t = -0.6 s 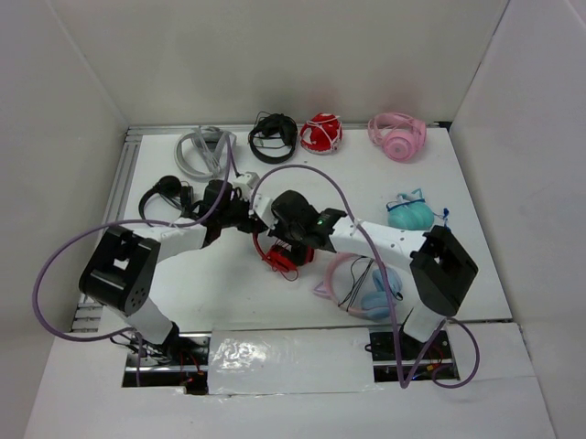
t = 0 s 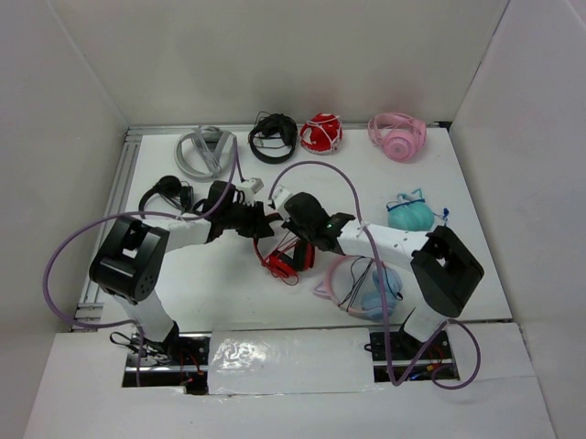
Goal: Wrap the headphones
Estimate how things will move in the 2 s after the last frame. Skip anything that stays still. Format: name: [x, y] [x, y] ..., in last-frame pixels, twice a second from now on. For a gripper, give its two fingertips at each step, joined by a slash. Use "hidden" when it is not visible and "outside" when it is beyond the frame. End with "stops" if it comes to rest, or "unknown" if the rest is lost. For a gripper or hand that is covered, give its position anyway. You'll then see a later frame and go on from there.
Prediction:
robot's left gripper: [266, 231]/[273, 233] [265, 233]/[272, 235] [261, 232]/[276, 235] [255, 222]/[277, 225] [226, 193]/[253, 190]
robot's right gripper: [304, 226]/[305, 223] [311, 223]/[313, 222] [314, 223]/[315, 222] [321, 199]/[334, 197] [377, 180]/[404, 199]

